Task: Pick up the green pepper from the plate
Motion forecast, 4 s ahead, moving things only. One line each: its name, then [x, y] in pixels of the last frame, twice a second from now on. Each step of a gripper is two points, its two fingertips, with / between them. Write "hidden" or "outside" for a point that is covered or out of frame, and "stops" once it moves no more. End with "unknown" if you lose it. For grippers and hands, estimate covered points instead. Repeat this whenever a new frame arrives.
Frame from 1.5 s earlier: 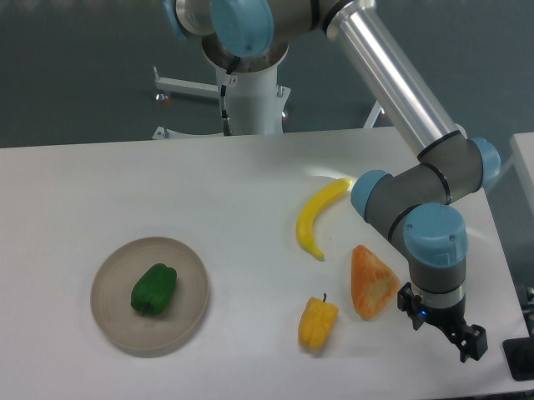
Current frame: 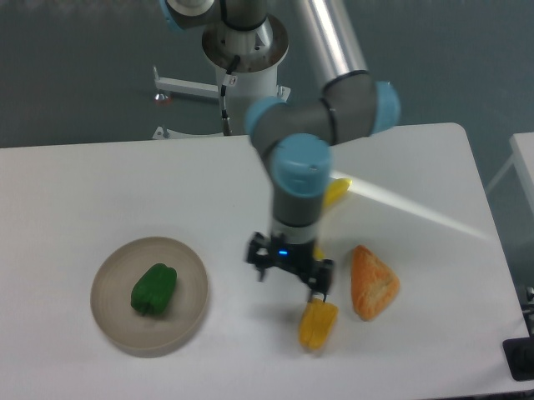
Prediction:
green pepper: [154, 289] [154, 289] [154, 289] [154, 289] [154, 289] [154, 289] [153, 291] [178, 293] [250, 281]
gripper: [311, 295]/[266, 277] [229, 289]/[186, 273] [194, 278]/[153, 260] [193, 282]/[152, 265] [184, 286]/[144, 267] [176, 292]/[144, 277] [166, 290]/[153, 283] [177, 296]/[164, 290] [271, 279]/[258, 271]

